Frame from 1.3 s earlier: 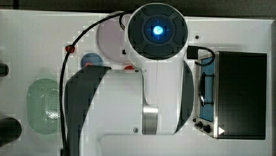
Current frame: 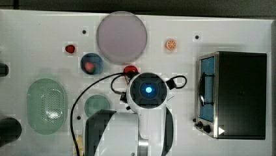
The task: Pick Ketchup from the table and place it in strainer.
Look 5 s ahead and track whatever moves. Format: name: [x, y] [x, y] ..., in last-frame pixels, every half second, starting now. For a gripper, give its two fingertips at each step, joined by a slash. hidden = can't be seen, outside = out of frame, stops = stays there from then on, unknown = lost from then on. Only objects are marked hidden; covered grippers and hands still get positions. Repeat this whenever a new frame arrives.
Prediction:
gripper: [154, 107]/[131, 100] [149, 98]/[128, 100] [146, 94]/[128, 96] [145, 94]/[128, 97] [143, 95]/[132, 97] [144, 93]/[132, 95] [145, 81]/[129, 85] [108, 81]/[89, 85] [60, 102]/[43, 104] [36, 112]/[18, 113] [52, 115]/[31, 116]

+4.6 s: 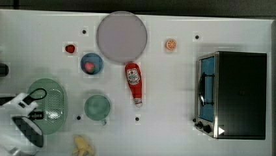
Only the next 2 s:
gripper: [39, 114]/[22, 115] [54, 112]/[32, 113] [61, 83]/[36, 78] [123, 70]/[101, 54] [175, 81]/[156, 58]

